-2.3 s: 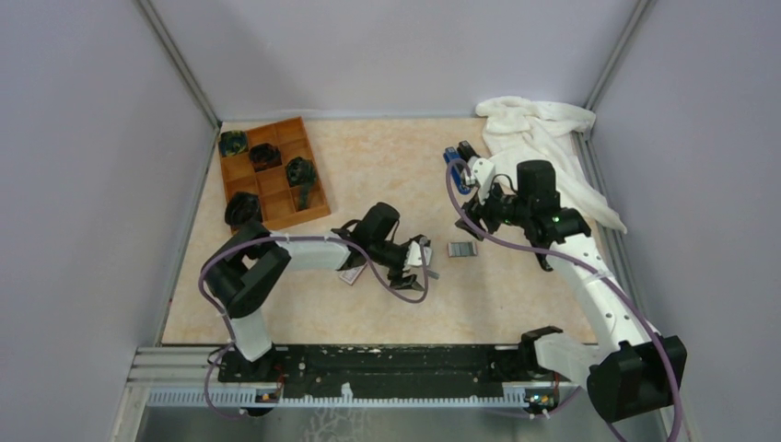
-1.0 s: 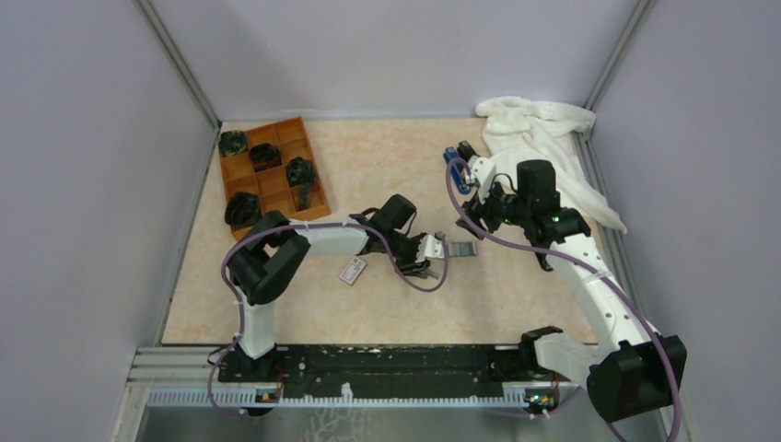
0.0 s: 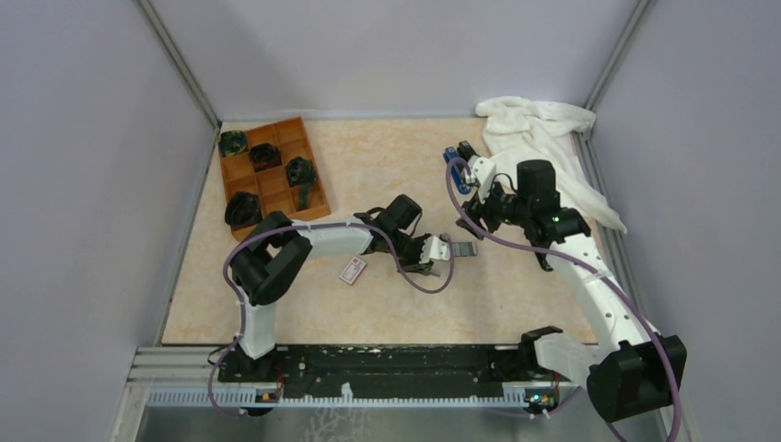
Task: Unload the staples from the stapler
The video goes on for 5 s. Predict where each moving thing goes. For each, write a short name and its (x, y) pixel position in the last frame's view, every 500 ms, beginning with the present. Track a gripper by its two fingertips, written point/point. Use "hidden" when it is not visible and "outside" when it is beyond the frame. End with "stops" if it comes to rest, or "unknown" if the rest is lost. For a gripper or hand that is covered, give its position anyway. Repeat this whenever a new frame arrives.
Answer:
silver staple strip: (432, 274) (428, 274) (409, 261) (416, 242) (417, 230) (419, 231) (422, 236) (423, 235) (431, 227) (465, 239) (465, 242)
robot's left gripper: (430, 269)/(429, 274) (425, 273)/(425, 276) (413, 265)/(414, 268) (408, 243)/(409, 245) (412, 235)/(413, 237) (414, 234)/(414, 237) (418, 237)/(418, 239) (419, 235)/(419, 240) (390, 235)/(398, 258) (380, 234)/(393, 256) (374, 248)/(389, 268)
robot's right gripper: (457, 221)/(470, 202) (457, 221)/(469, 202) (450, 227)/(461, 208) (433, 236)/(439, 220) (430, 231)/(432, 218) (428, 232)/(428, 219) (423, 232)/(423, 225) (423, 229)/(423, 227) (432, 216)/(433, 214) (466, 240)/(469, 238) (465, 241)/(468, 240)

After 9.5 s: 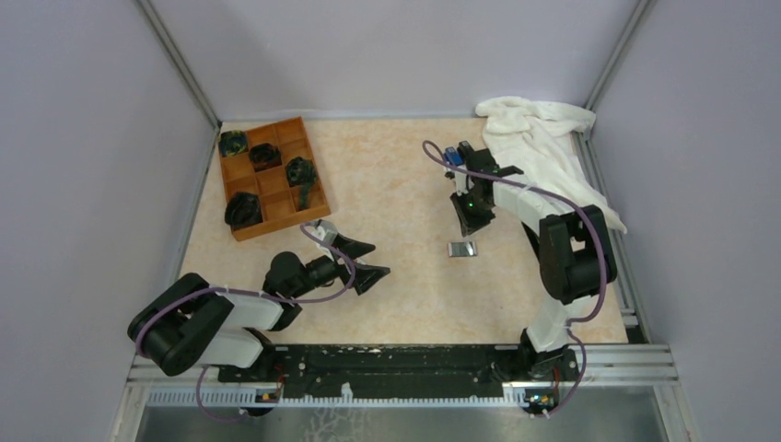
robot's right gripper: (463, 234)/(467, 232) (467, 238)/(470, 237) (468, 239)/(471, 238) (469, 241)/(472, 240) (466, 236)/(469, 234) (465, 237)/(468, 236) (466, 238)/(469, 237) (467, 241)/(470, 240) (469, 244)/(471, 242) (473, 245)/(476, 243) (489, 259)/(490, 259)

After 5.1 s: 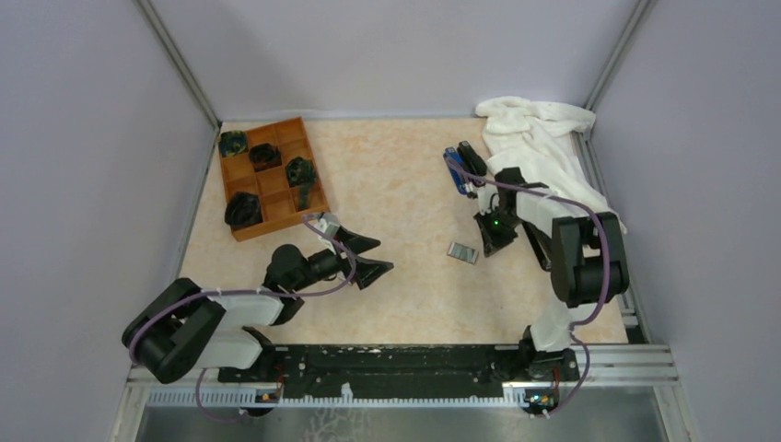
robot's right gripper: (485, 254)/(486, 254) (452, 237)/(453, 237) (484, 252)/(485, 251) (482, 262)/(482, 262) (468, 252)/(469, 251) (469, 229)/(472, 228) (446, 232)/(451, 227) (448, 242)/(454, 236) (448, 247)/(453, 242) stops

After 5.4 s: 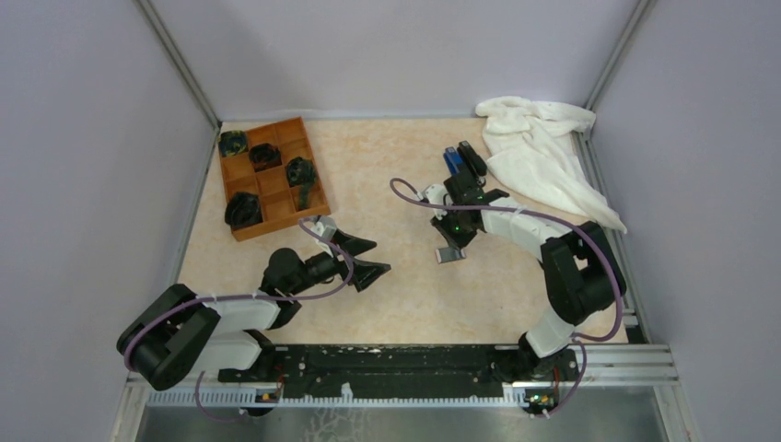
silver staple strip: (459, 252) (459, 252) (459, 252) (458, 253) (458, 253) (457, 253) (458, 249) (462, 242) (475, 242) hidden hidden
robot's left gripper: (376, 244)/(390, 264) (376, 244)/(390, 264) (376, 244)/(390, 264) (376, 244)/(390, 264) (376, 244)/(390, 264) (376, 244)/(390, 265) (379, 243)/(391, 263) (389, 247)/(400, 263) stops
robot's right gripper: (451, 247)/(454, 243) (452, 250)/(456, 246) (454, 251)/(457, 247) (455, 250)/(456, 249) (454, 249)/(455, 248) (455, 247)/(456, 246) (455, 242)/(456, 241) (463, 235)/(464, 234) (477, 240)/(483, 236) (471, 251)/(475, 241) (466, 267)/(463, 243)

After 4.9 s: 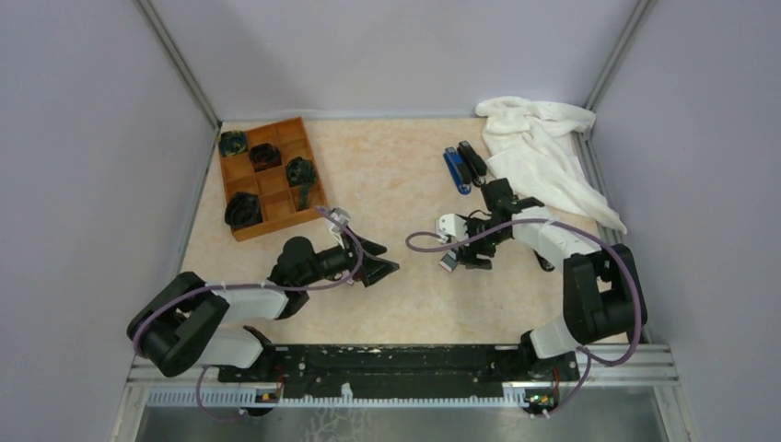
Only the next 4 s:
small open tray of staples: (453, 258) (453, 258) (439, 259) (437, 260) stops
robot's right gripper: (467, 267)/(464, 242) (463, 263)/(461, 243) (446, 262)/(446, 248) (434, 249)/(438, 234) (432, 258)/(436, 253) (438, 260)/(442, 256) stops

